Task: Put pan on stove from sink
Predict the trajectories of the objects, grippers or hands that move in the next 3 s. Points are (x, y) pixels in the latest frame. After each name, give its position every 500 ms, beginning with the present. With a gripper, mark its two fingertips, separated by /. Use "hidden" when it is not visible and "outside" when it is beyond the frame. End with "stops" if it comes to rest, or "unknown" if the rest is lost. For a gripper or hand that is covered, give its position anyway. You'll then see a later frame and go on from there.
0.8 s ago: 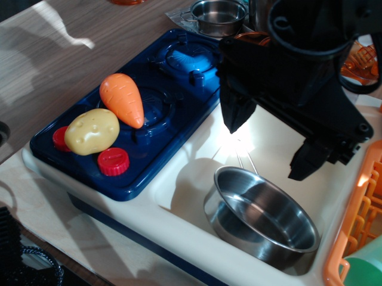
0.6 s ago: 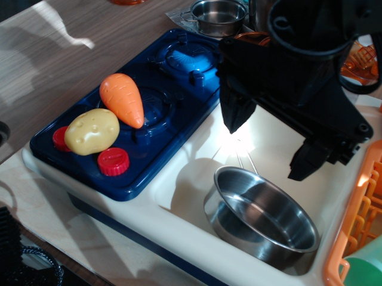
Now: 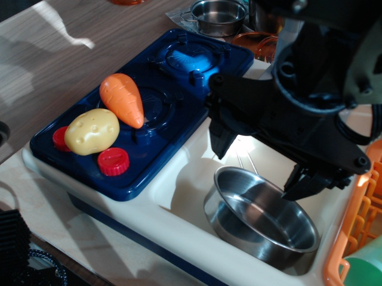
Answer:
stainless steel pan: (261, 215) (261, 215) (261, 215) (264, 217) (269, 207) (267, 177) (244, 142)
black robot gripper: (220, 159)/(283, 198) (195, 178)/(259, 209) (178, 194)/(242, 212) (190, 211)/(225, 216) (207, 191)/(224, 190) (204, 150)/(221, 148) (180, 111)/(198, 110)

